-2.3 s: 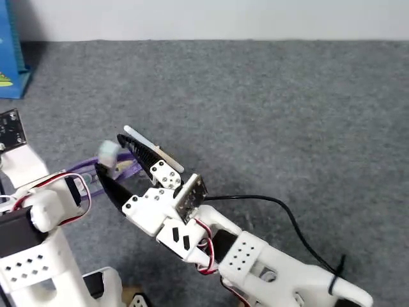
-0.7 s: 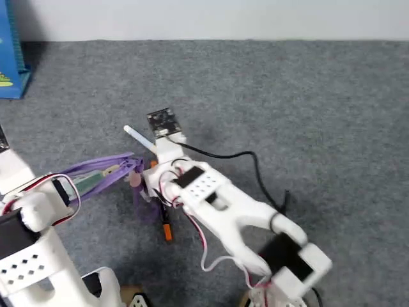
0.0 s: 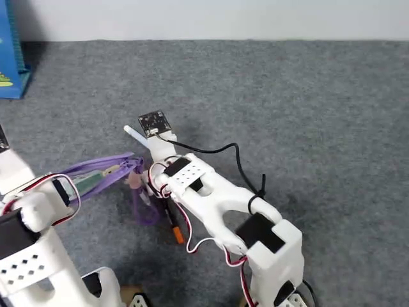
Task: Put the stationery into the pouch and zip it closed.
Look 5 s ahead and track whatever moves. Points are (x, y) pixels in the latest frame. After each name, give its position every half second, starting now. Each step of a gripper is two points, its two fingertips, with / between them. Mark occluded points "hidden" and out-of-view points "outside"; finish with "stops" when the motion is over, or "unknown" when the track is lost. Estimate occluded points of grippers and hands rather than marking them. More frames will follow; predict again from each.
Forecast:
black marker with orange cap: (164, 204) (185, 203) (195, 205) (164, 206) (134, 170) (148, 138) (116, 134) (104, 148) (93, 155) (101, 176) (104, 179)
right gripper: (152, 186)/(161, 182) (173, 182)/(180, 178) (179, 176)/(187, 171) (141, 176)/(152, 166) (120, 141)/(133, 128) (148, 119)/(166, 106) (114, 116)/(129, 102) (97, 130)/(109, 120) (84, 141)/(95, 130) (97, 143)/(112, 123) (162, 125)/(175, 119)

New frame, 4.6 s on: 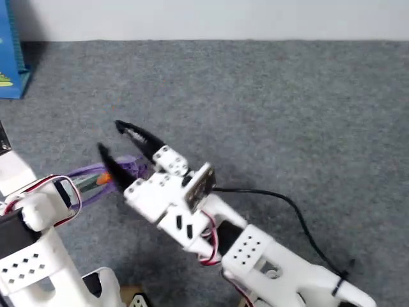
beige pen with white cap: (154, 149) (154, 149) (154, 149) (154, 149) (167, 145) (202, 164) (216, 201) (220, 210) (218, 206) (215, 198) (203, 182)
right gripper: (99, 144)/(116, 122) (178, 121)/(190, 119) (177, 165)/(194, 155) (164, 164)/(176, 155) (173, 156)/(180, 151) (199, 167)/(207, 163) (212, 202)/(222, 196) (208, 202)/(219, 195) (202, 192)/(213, 185) (200, 183)/(209, 177) (187, 171)/(201, 163)

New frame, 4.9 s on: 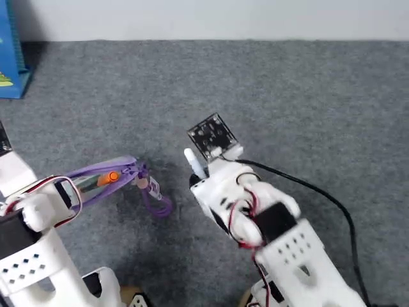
black marker with orange cap: (105, 180) (105, 182) (105, 182) (105, 182) (107, 185) (105, 184) (106, 184) (107, 185) (108, 186) (110, 198) (109, 192)
beige pen with white cap: (208, 189) (183, 152) (146, 152) (122, 151) (100, 162) (111, 176) (94, 173) (95, 187) (96, 191) (98, 201) (96, 196)
pale green highlighter: (87, 184) (88, 185) (88, 185) (88, 185) (87, 188) (86, 188) (86, 188) (85, 189) (85, 191) (84, 198) (83, 195)
right gripper: (192, 177)/(205, 169) (169, 150)/(185, 141) (135, 149)/(149, 135) (111, 148)/(122, 135) (91, 162)/(101, 149) (102, 177)/(112, 161) (83, 173)/(99, 159) (89, 166)/(109, 136) (100, 176)/(105, 171) (115, 162)/(120, 159) (147, 185)/(168, 171)

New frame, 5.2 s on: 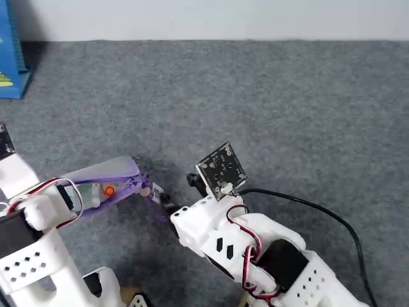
purple mesh zip pouch: (101, 186) (101, 186) (101, 186) (101, 186) (105, 185) (112, 183) (119, 182) stops
black marker with orange cap: (108, 190) (108, 190) (108, 190) (108, 190) (113, 188) (120, 186) (128, 183) (129, 182) stops
beige pen with white cap: (96, 194) (96, 194) (96, 194) (96, 194) (100, 192) (106, 189) (112, 186) stops
pale green highlighter: (83, 194) (83, 194) (83, 194) (83, 194) (87, 192) (94, 189) (101, 187) stops
left gripper: (65, 192)/(69, 196) (65, 192)/(69, 196) (65, 192)/(69, 196) (65, 192)/(69, 196) (68, 189)/(72, 193) (72, 185)/(77, 188) (77, 181)/(81, 184) stops
right gripper: (160, 194)/(188, 175) (141, 208)/(166, 189) (135, 193)/(158, 177) (139, 191)/(152, 182) (150, 189)/(164, 179) (162, 189)/(181, 174) (175, 189)/(199, 169) (170, 193)/(194, 172) (160, 198)/(184, 177) (153, 199)/(176, 178) (155, 191)/(179, 171)

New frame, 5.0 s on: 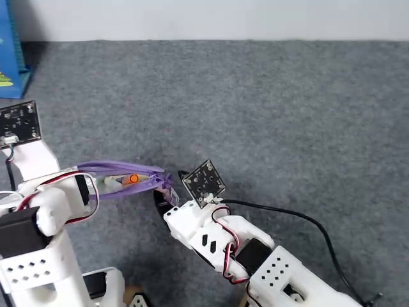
purple mesh zip pouch: (120, 180) (119, 179) (119, 179) (119, 179) (120, 177) (136, 167) (184, 136) (217, 136) (217, 135) (216, 135) (212, 129)
black marker with orange cap: (129, 180) (129, 179) (129, 179) (129, 179) (130, 178) (138, 176) hidden hidden hidden hidden hidden
beige pen with white cap: (112, 184) (112, 183) (112, 183) (112, 183) (115, 181) (123, 177) hidden hidden hidden hidden hidden
pale green highlighter: (102, 185) (102, 185) (102, 185) (102, 185) (105, 182) (126, 167) (189, 125) (219, 130) (219, 130) (219, 130) hidden
pale yellow pen: (130, 178) (130, 177) (130, 177) (130, 177) (131, 176) (137, 175) hidden hidden hidden hidden hidden
left gripper: (77, 180)/(82, 183) (77, 180)/(82, 183) (77, 180)/(82, 183) (77, 180)/(82, 183) (78, 177)/(83, 181) (92, 155)/(104, 161) (146, 116)/(188, 134) (135, 130)/(181, 157) (147, 132)/(188, 159) (159, 134)/(194, 162) (171, 138)/(194, 157)
right gripper: (155, 191)/(179, 171) (151, 189)/(166, 180) (152, 189)/(166, 179) (153, 189)/(166, 179) (160, 186)/(170, 176) (182, 176)/(191, 164) (178, 179)/(185, 166) (194, 164)/(203, 152) (195, 164)/(204, 151) (195, 163)/(204, 150) (198, 161)/(208, 148)

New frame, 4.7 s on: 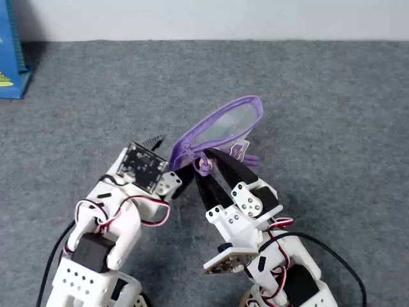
purple mesh zip pouch: (216, 135) (209, 125) (206, 127) (190, 149) (199, 163) (208, 173) (200, 181) (191, 181) (182, 182) (175, 177) (174, 173)
black marker with orange cap: hidden hidden hidden hidden (214, 159) (202, 162) (185, 167) (178, 168) (174, 165) (171, 164) (173, 153)
beige pen with white cap: hidden hidden hidden hidden hidden hidden (190, 188) (183, 188) (177, 185) hidden hidden
pale green highlighter: (219, 130) hidden hidden hidden hidden hidden (174, 180) (171, 182) hidden hidden hidden
pale yellow pen: hidden hidden hidden hidden hidden hidden (184, 183) (177, 183) (172, 181) hidden hidden
left gripper: (164, 135)/(197, 162) (176, 140)/(191, 154) (177, 151)/(185, 160) (165, 171)/(172, 179) (154, 185)/(158, 189) (149, 186)/(161, 195) (151, 189)/(181, 214) (167, 198)/(207, 237) (179, 200)/(218, 239) (163, 188)/(202, 219) (156, 182)/(188, 201)
right gripper: (195, 163)/(204, 150) (201, 159)/(210, 146) (212, 156)/(220, 141) (226, 150)/(236, 133) (263, 141)/(276, 126) (268, 138)/(282, 123) (241, 145)/(253, 127) (216, 158)/(226, 138) (200, 168)/(208, 147) (190, 175)/(197, 154) (189, 173)/(196, 154)

